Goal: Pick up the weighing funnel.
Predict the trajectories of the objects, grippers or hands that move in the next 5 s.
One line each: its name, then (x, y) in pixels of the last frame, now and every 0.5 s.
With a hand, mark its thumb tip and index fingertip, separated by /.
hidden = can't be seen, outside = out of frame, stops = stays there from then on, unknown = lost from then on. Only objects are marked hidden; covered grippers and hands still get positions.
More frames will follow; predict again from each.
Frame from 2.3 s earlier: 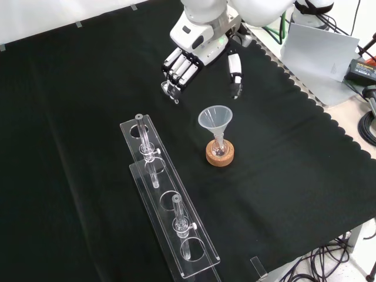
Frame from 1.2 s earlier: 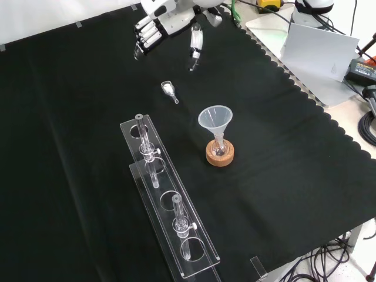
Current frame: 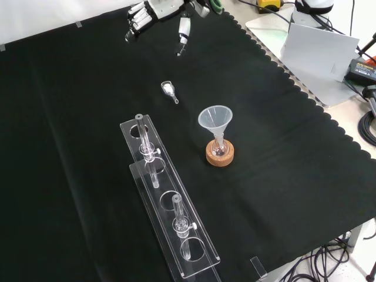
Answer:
white five-fingered robot hand: (178, 55)/(128, 41) (175, 44)/(126, 33) (179, 41)/(132, 35) (183, 47)/(136, 42) (182, 56)/(136, 49) (183, 63)/(136, 55) (188, 66)/(142, 62) (189, 71)/(144, 68) (189, 77)/(145, 74) (189, 83)/(146, 81) (188, 86)/(147, 85)

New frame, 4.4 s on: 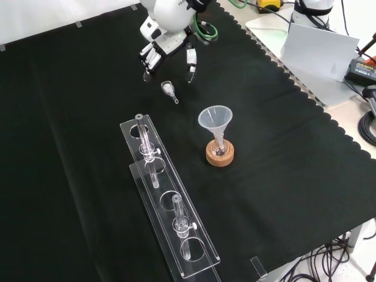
white five-fingered robot hand: (189, 82)/(146, 80) (188, 85)/(147, 84) (188, 88)/(148, 88) (187, 90)/(149, 92) (184, 92)/(149, 93) (178, 92)/(145, 93) (175, 93)/(145, 95) (173, 93)/(145, 95) (172, 92)/(147, 94) stops

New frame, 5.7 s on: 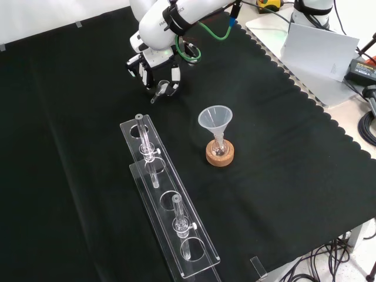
small glass weighing funnel: (160, 90) (160, 89) (160, 89) (162, 88) (162, 86) (161, 85) (159, 84) (158, 80) (158, 73) (161, 65) (166, 58)
white five-fingered robot hand: (168, 95)/(150, 93) (166, 95)/(150, 93) (167, 96)/(150, 93) (168, 95)/(151, 90) (168, 93)/(152, 87) (167, 92)/(152, 85) (166, 90)/(151, 83) (165, 87)/(149, 78) (166, 80)/(150, 73) (169, 72)/(153, 66) (175, 65)/(156, 58)

